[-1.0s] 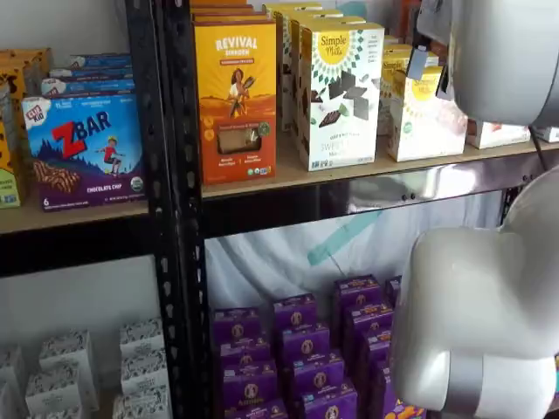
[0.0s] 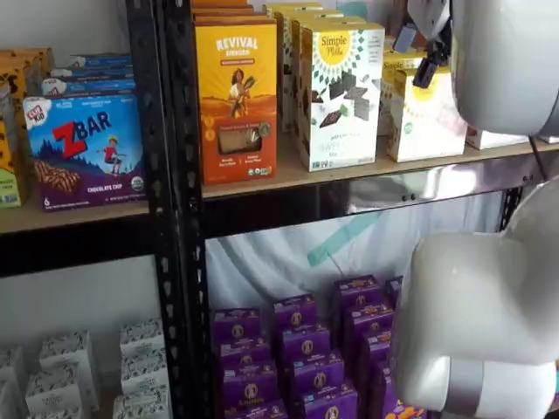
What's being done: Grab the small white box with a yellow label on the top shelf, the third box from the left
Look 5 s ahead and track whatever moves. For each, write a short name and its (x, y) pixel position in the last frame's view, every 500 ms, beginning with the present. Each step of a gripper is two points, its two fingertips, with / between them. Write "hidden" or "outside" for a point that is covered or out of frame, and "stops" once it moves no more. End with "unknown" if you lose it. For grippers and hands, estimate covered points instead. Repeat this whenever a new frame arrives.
robot gripper: (400, 50)/(420, 86) (408, 62)/(430, 94) (410, 68)/(433, 98) (409, 73)/(433, 102) (411, 76)/(433, 105) (411, 79)/(431, 107) (413, 83)/(429, 109) (414, 88)/(427, 111) (416, 92)/(426, 113) (420, 94)/(429, 113) (427, 95)/(436, 113)

